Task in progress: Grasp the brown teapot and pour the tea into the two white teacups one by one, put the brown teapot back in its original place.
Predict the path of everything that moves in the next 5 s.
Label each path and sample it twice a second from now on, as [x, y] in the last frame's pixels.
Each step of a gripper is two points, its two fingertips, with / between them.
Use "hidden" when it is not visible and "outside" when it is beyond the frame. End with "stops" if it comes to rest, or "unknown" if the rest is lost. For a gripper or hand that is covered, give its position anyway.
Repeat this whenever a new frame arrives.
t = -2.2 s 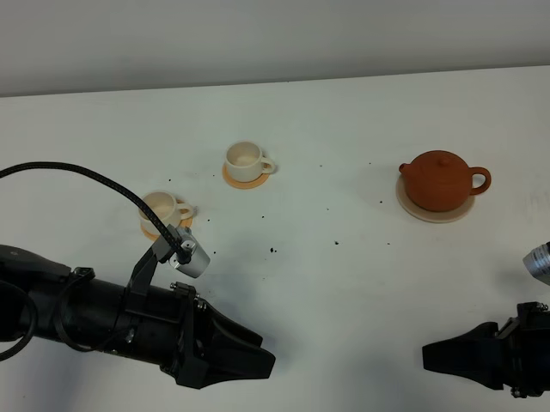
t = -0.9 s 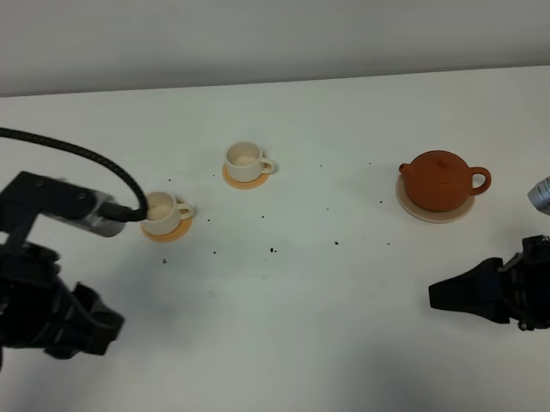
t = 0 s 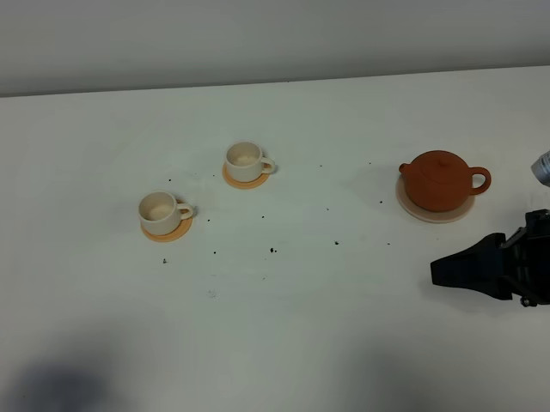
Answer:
brown teapot: [441, 181] [441, 181] [441, 181] [441, 181] [441, 181] [441, 181] [441, 181] [441, 181] [440, 181] [437, 178] [431, 175]
right gripper: [432, 276]/[431, 270] [435, 247]/[434, 240] [439, 177]/[439, 170] [458, 177]/[456, 170] [478, 175]/[473, 169] [491, 172]/[486, 165] [486, 177]/[482, 164] [480, 183]/[477, 163] [480, 185]/[478, 171] [476, 183]/[475, 174] [470, 177]/[470, 171]

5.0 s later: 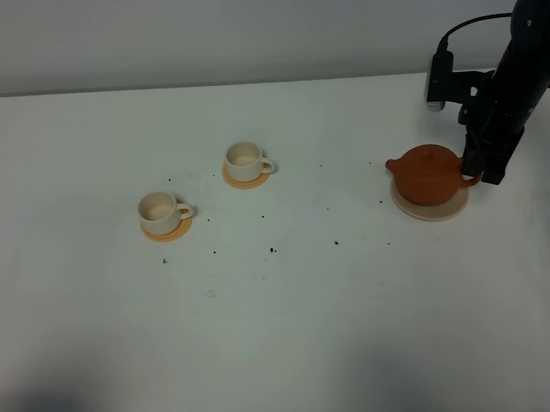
brown teapot: [431, 175] [435, 178] [436, 179] [436, 179] [436, 179] [434, 178] [432, 177] [431, 172] [431, 154] [398, 145] [353, 139]
right gripper: [470, 176]/[469, 170] [474, 185]/[474, 177] [475, 186]/[474, 176] [474, 185]/[473, 172] [474, 185]/[473, 175] [473, 183]/[472, 175] [471, 182]/[470, 174] [469, 177]/[469, 170] [470, 162]/[470, 156] [436, 154]/[436, 148] [391, 149]/[392, 143]

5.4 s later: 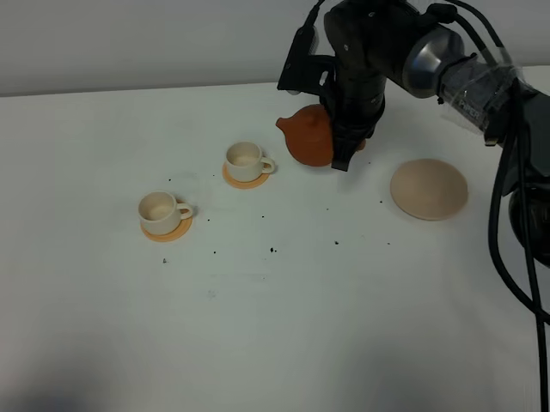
brown teapot: [318, 135] [304, 138] [297, 133] [287, 128] [281, 127] [277, 124] [273, 117] [270, 112] [268, 107] [266, 103] [265, 99]
right gripper: [355, 145]/[356, 139] [338, 143]/[339, 137] [332, 135]/[332, 129] [323, 125]/[324, 119] [316, 119]/[317, 113] [309, 109]/[310, 103] [302, 97]/[303, 91] [297, 90]/[298, 84] [294, 83]/[295, 77] [291, 76]/[292, 70] [289, 71]/[289, 65]

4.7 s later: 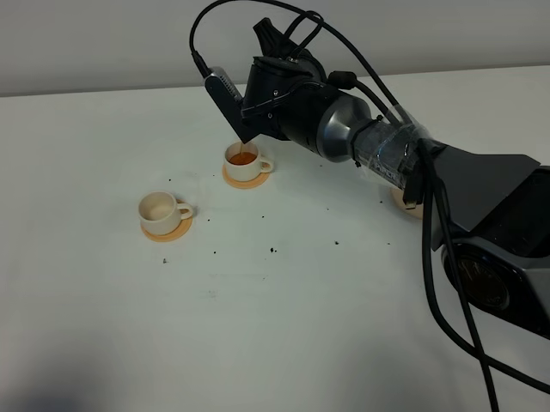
brown teapot: [266, 101] [265, 98] [265, 98] [265, 98] [267, 103] [267, 110] [257, 110] [244, 114] [235, 130] [251, 167] [260, 188]
right gripper: [290, 74]/[290, 68] [288, 69]/[289, 63] [288, 69]/[289, 63] [288, 69]/[289, 63] [292, 77]/[293, 71] [296, 91]/[297, 85] [292, 106]/[293, 100] [282, 123]/[282, 117] [273, 148]/[274, 142] [285, 187]/[287, 181] [292, 208]/[294, 202]

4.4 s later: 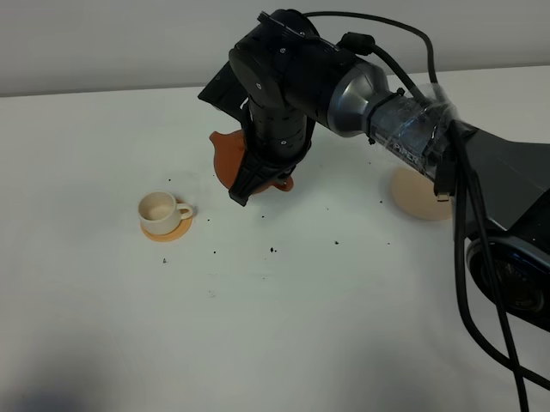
brown teapot: [248, 161] [258, 182] [267, 203] [253, 193] [238, 186] [222, 183] [208, 180] [199, 174] [193, 168] [190, 161] [187, 154]
right gripper: [283, 181]/[284, 175] [290, 202]/[292, 196] [297, 223]/[299, 217] [287, 210]/[289, 204] [274, 196]/[276, 190] [257, 182]/[259, 176] [241, 169]/[242, 163] [230, 157]/[230, 151] [221, 147]/[221, 141] [215, 140]/[216, 135] [209, 131]/[211, 126]

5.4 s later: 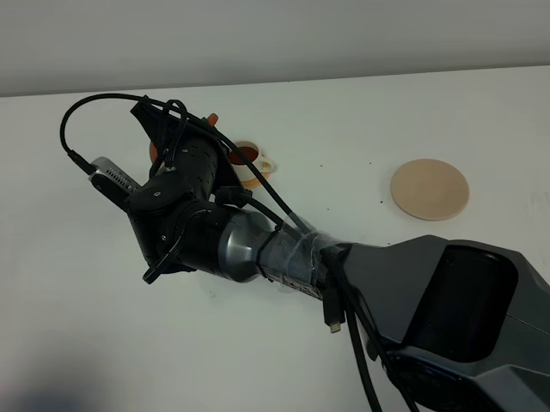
brown teapot: [185, 148] [183, 143] [182, 138] [182, 135] [182, 135] [182, 135] [184, 139] [196, 162] [217, 175] [215, 221] [227, 202]
right gripper: [205, 125]/[206, 120] [202, 120]/[204, 115] [201, 111]/[204, 108] [200, 106]/[205, 105] [200, 106]/[205, 105] [200, 107]/[205, 105] [203, 112]/[207, 110] [222, 142]/[223, 137] [255, 164]/[256, 158] [257, 222]/[258, 216] [267, 210]/[269, 204]

